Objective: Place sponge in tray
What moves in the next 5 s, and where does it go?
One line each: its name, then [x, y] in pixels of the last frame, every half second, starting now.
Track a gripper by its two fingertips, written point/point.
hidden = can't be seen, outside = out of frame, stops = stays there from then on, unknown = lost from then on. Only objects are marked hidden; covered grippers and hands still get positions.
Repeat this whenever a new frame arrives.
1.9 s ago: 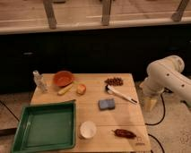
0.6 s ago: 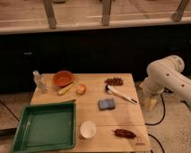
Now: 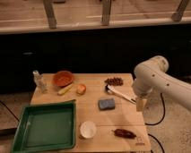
robot's right gripper: [138, 111]/[132, 90] [133, 112]/[126, 92] [127, 111]/[120, 93] [124, 112]/[117, 94] [121, 113]/[113, 96] [118, 113]/[110, 96] [117, 113]/[108, 97] [116, 113]/[107, 97] [115, 113]/[106, 98] [114, 112]/[106, 99] [113, 112]/[106, 101]

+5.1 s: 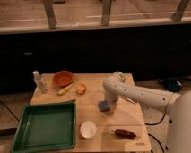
blue sponge: [107, 106] [107, 107] [108, 105] [106, 105] [105, 107] [102, 108] [98, 109] [95, 109] [87, 110] [80, 110] [74, 111]
robot's right gripper: [112, 112]/[106, 101] [110, 110]/[107, 104] [109, 106]/[108, 103] [108, 105]/[107, 103] [106, 106]/[105, 104] [104, 108]/[102, 105] [100, 108]/[98, 105] [96, 108]/[94, 105] [91, 108]/[89, 105] [83, 108]/[81, 107] [74, 111]/[72, 109]

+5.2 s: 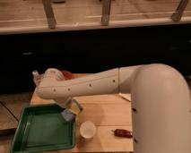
blue sponge: [72, 112] [68, 113] [65, 114] [61, 114] [58, 114] [57, 115] [58, 119] [62, 123] stops
robot's right gripper: [73, 110]/[72, 109] [67, 112]/[66, 111] [65, 113]/[61, 112] [66, 115]/[56, 111] [65, 115]/[54, 111] [65, 116]/[51, 112] [65, 117]/[50, 112] [66, 117]/[47, 113] stops

